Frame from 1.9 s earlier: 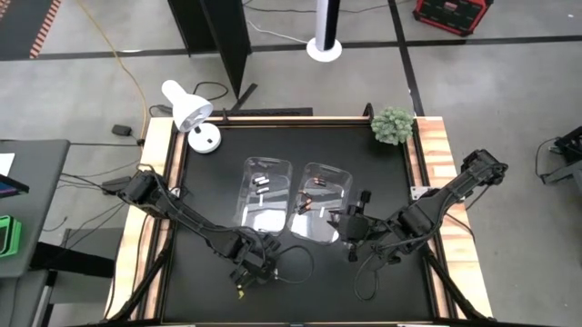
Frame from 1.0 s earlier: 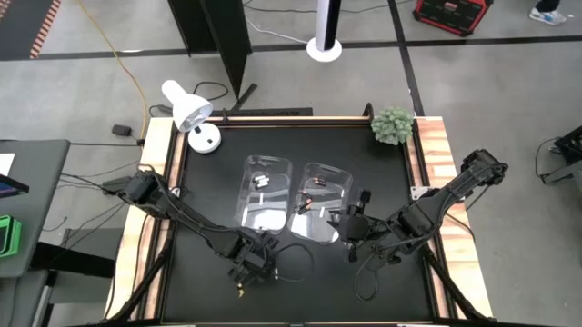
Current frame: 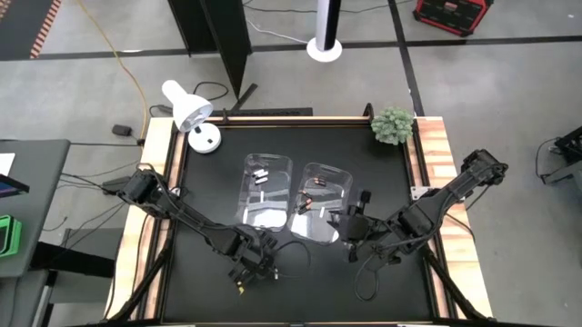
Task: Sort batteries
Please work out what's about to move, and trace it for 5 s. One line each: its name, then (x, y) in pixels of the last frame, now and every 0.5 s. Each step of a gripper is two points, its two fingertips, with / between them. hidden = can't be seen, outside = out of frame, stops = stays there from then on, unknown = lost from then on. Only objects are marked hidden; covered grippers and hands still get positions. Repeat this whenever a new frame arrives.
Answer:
left gripper: (270, 277)/(276, 269) (270, 277)/(276, 269) (270, 277)/(276, 269) (269, 276)/(276, 269) (269, 276)/(276, 269) (268, 275)/(276, 269) (268, 275)/(275, 269) (268, 274)/(275, 270) (269, 274)/(274, 270) (270, 272)/(274, 270) (267, 254)/(270, 251)

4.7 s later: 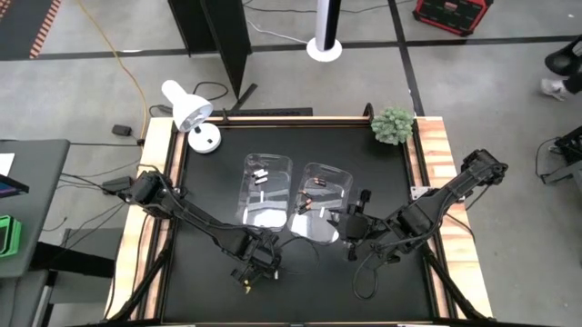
left gripper: (270, 272)/(274, 269) (265, 243)/(267, 239) (259, 213)/(261, 209) (256, 212)/(258, 207) (258, 217)/(260, 211) (259, 224)/(263, 215) (263, 245)/(269, 235) (266, 266)/(274, 255) (268, 275)/(277, 264) (269, 275)/(279, 265) (270, 276)/(280, 268)

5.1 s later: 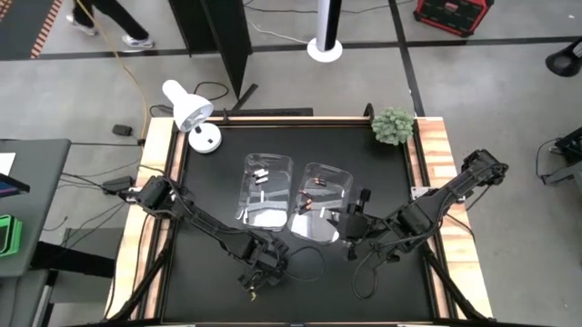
left gripper: (270, 276)/(280, 268) (272, 275)/(279, 269) (274, 274)/(278, 271) (274, 273)/(278, 270) (272, 247)/(276, 243) (271, 221)/(273, 216) (265, 206)/(266, 202) (263, 206)/(265, 200) (263, 206)/(265, 199) (263, 205)/(265, 197) (259, 206)/(260, 200)
right gripper: (326, 220)/(328, 210) (326, 220)/(328, 210) (326, 220)/(328, 210) (326, 220)/(328, 210) (326, 220)/(329, 210) (326, 221)/(329, 210) (327, 223)/(330, 212) (327, 221)/(329, 210) (326, 221)/(328, 210) (324, 221)/(327, 210) (317, 227)/(319, 219)

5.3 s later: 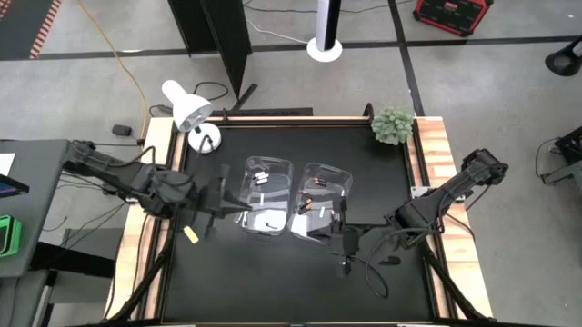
left gripper: (252, 209)/(252, 206) (236, 206)/(236, 204) (230, 205)/(230, 203) (228, 208)/(228, 206) (230, 204)/(230, 202) (232, 199)/(232, 197) stops
right gripper: (306, 234)/(307, 232) (336, 207)/(336, 205) (356, 197)/(356, 196) (364, 195)/(364, 193) stops

